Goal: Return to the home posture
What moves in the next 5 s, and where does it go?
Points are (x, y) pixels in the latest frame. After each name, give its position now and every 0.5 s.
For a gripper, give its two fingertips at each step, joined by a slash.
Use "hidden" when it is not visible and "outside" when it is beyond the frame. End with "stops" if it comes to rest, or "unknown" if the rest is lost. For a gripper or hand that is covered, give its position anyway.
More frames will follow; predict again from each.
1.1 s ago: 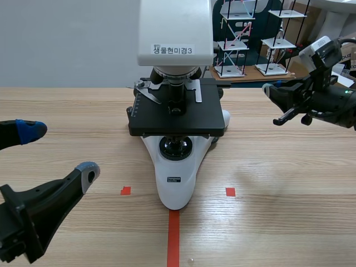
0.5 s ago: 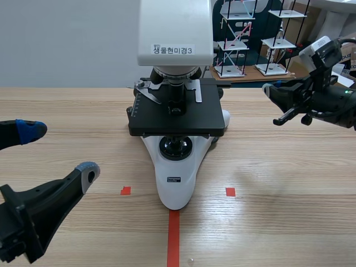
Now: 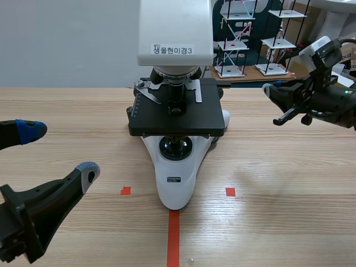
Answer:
robot's right gripper: (270, 87)/(270, 87) (270, 87)/(270, 87) (270, 86)/(270, 86) (270, 86)/(270, 86) (269, 95)/(272, 93) (308, 131)/(340, 96) (307, 158)/(350, 121) (303, 168)/(350, 134) stops

